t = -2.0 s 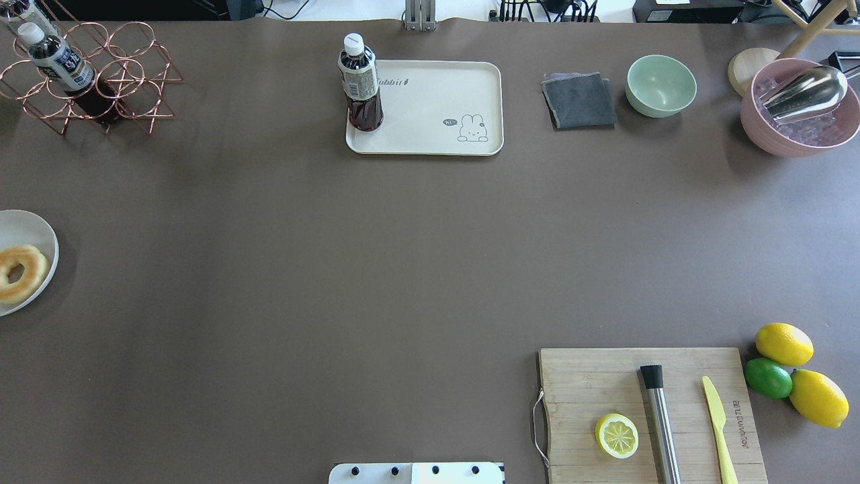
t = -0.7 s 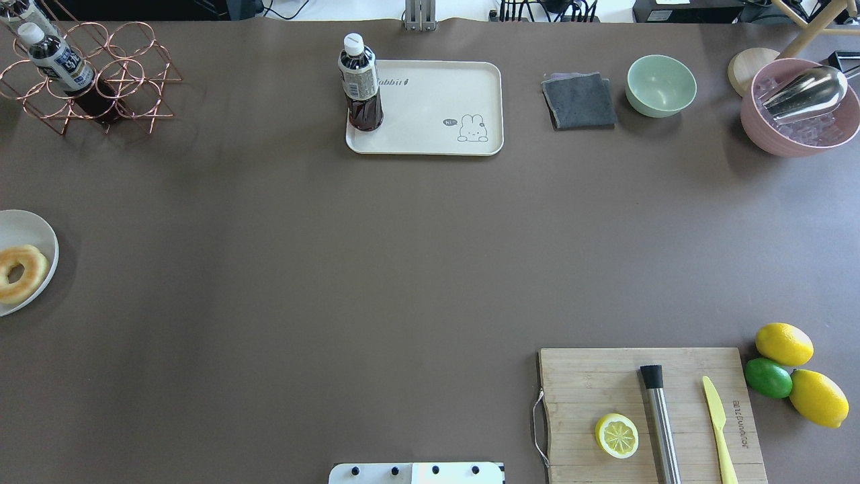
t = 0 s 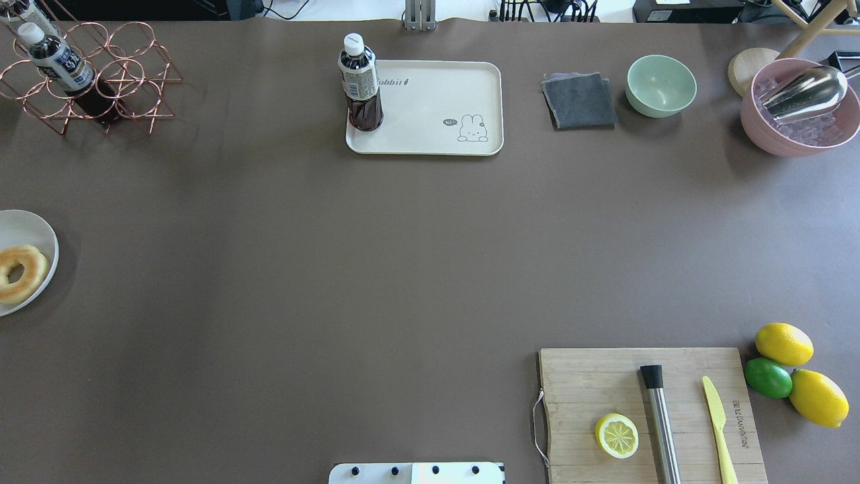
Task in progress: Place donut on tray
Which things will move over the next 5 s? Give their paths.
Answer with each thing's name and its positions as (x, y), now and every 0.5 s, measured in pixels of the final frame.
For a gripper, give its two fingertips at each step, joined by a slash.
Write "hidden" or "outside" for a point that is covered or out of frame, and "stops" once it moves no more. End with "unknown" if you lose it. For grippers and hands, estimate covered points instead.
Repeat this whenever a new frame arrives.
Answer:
white plate: (4, 263) (4, 263) (4, 263) (4, 263) (4, 263) (5, 266) (15, 275) (55, 233) (169, 227) (280, 223) (363, 232)
golden donut: (16, 273) (16, 273) (16, 273) (16, 273) (16, 273) (17, 275) (26, 287) (72, 244) (188, 235) (302, 228) (384, 234)
robot's left gripper: outside outside outside outside outside outside outside outside (79, 210)/(81, 209) (223, 228)/(225, 227) (346, 255)/(348, 254)

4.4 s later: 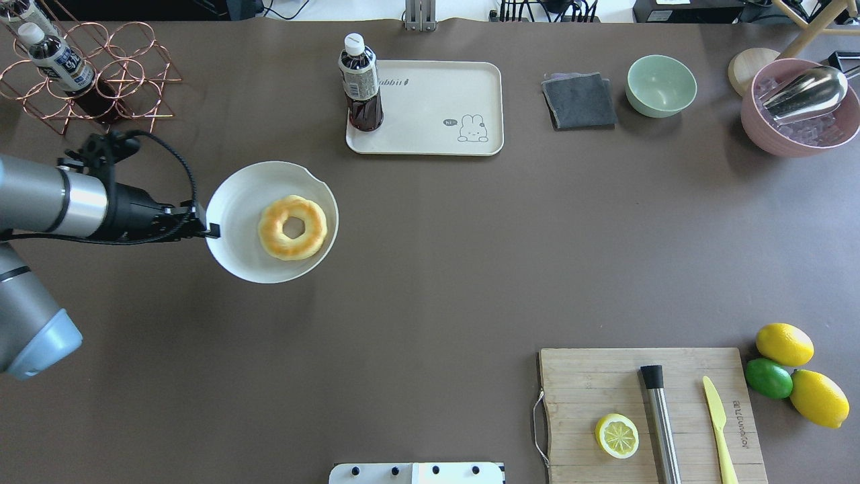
white plate: (271, 222) (354, 231) (436, 240) (479, 241) (490, 250) (492, 250) (490, 250) stops
golden donut: (293, 227) (375, 233) (458, 239) (500, 240) (510, 247) (512, 247) (511, 247) (510, 247) (509, 247) (508, 245) (506, 240)
robot's left gripper: (209, 226)/(211, 226) (334, 252)/(336, 251) (404, 272)/(406, 270) (428, 273)/(430, 271) (440, 284)/(443, 283) stops
robot's right gripper: outside outside (795, 176)/(838, 199) (675, 216)/(711, 247) (579, 260)/(613, 294) (542, 296)/(564, 319) (526, 297)/(539, 312) (523, 296)/(537, 311) (525, 293)/(539, 309) (523, 291)/(536, 306) (525, 294)/(527, 296)

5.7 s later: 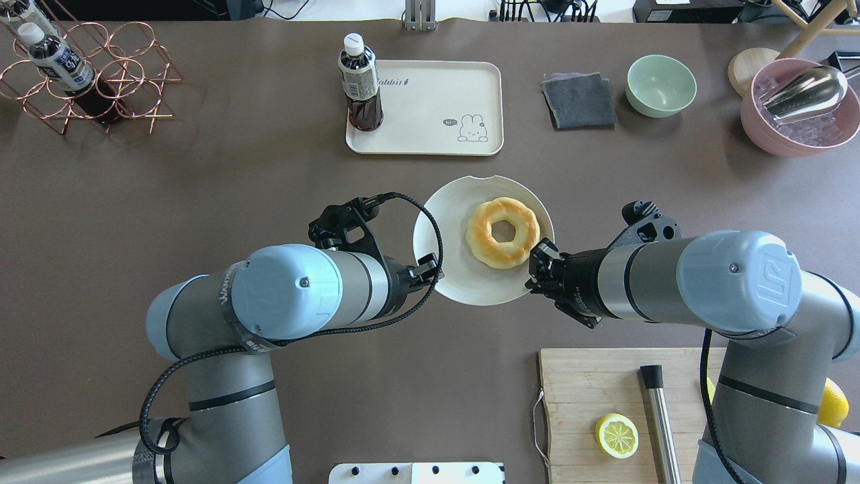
white plate: (484, 241) (490, 218) (487, 188) (468, 145) (449, 102) (441, 77) stops
golden donut: (503, 233) (510, 211) (507, 182) (488, 141) (469, 100) (460, 78) (459, 83) stops
robot's left gripper: (407, 288)/(430, 277) (314, 253)/(368, 239) (180, 215)/(230, 210) (45, 196)/(89, 201) outside/(24, 206) outside/(9, 206) outside/(8, 205) outside outside outside outside
robot's right gripper: (529, 283)/(530, 285) (530, 279)/(531, 280) (529, 231)/(530, 233) (509, 176)/(509, 178) (466, 133)/(467, 134) (456, 119)/(457, 120) (454, 116)/(456, 121) (467, 101)/(489, 132) (565, 100)/(603, 131) (760, 127)/(812, 146) outside

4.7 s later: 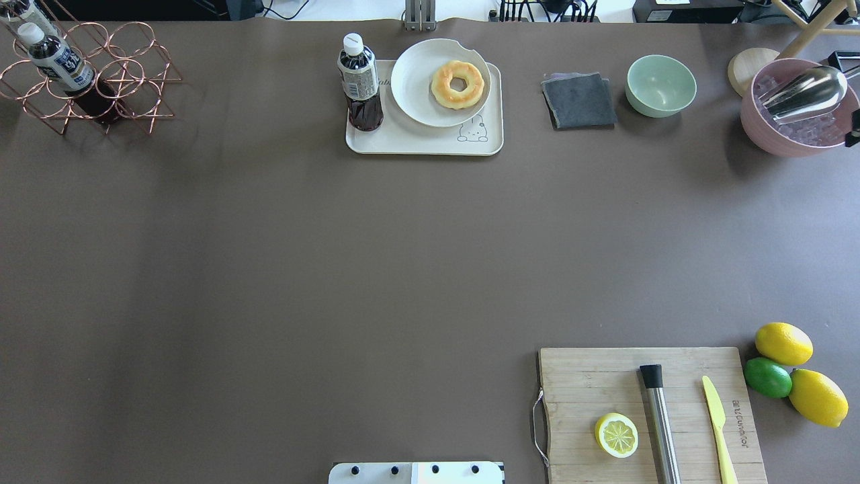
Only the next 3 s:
robot's right gripper: (847, 145)/outside outside outside stops

